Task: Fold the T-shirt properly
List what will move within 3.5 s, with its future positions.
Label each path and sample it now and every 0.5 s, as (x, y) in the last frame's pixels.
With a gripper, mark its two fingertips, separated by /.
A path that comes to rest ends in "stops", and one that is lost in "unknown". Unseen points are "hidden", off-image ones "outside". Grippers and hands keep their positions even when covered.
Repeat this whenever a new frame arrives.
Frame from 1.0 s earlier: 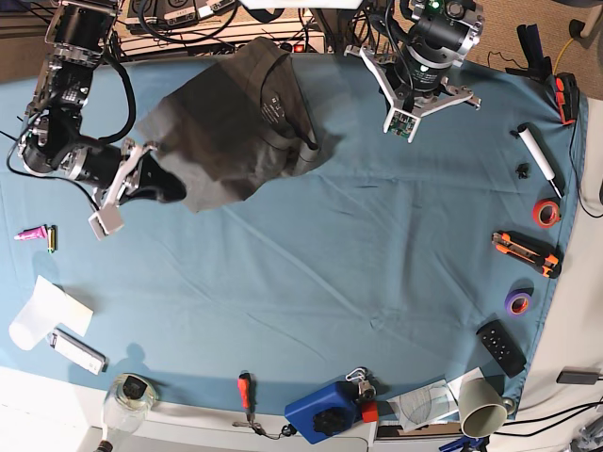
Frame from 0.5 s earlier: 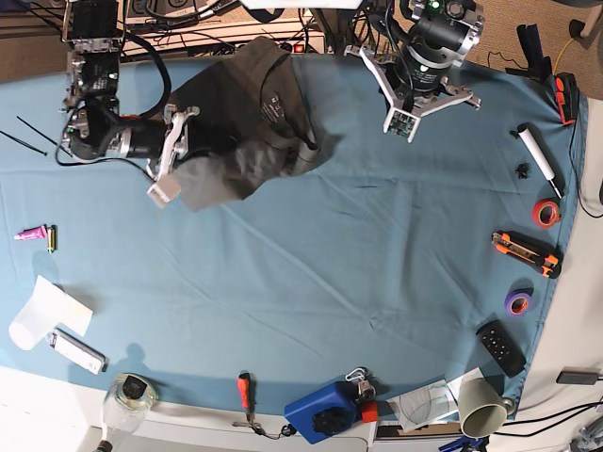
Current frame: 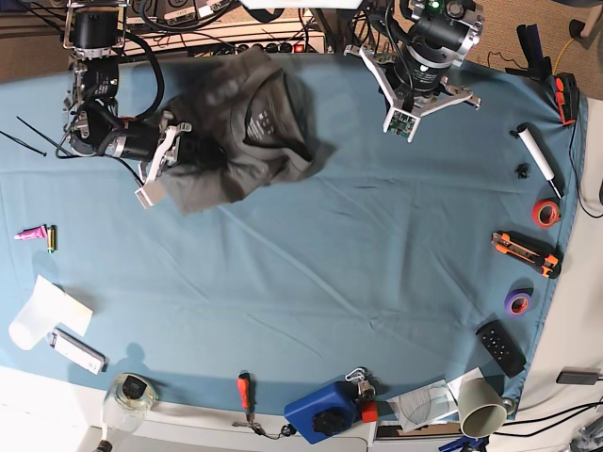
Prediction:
robot's left gripper: (391, 119)/(390, 119) (426, 124)/(425, 124) (480, 85)/(479, 85) (483, 11)/(482, 11) outside outside (423, 14)/(422, 14) (416, 19)/(415, 19)
robot's right gripper: (221, 143)/(220, 143) (150, 159)/(150, 160) (124, 85)/(124, 85) (131, 6)/(130, 6) outside outside (196, 26)/(195, 26) (186, 31)/(185, 31)

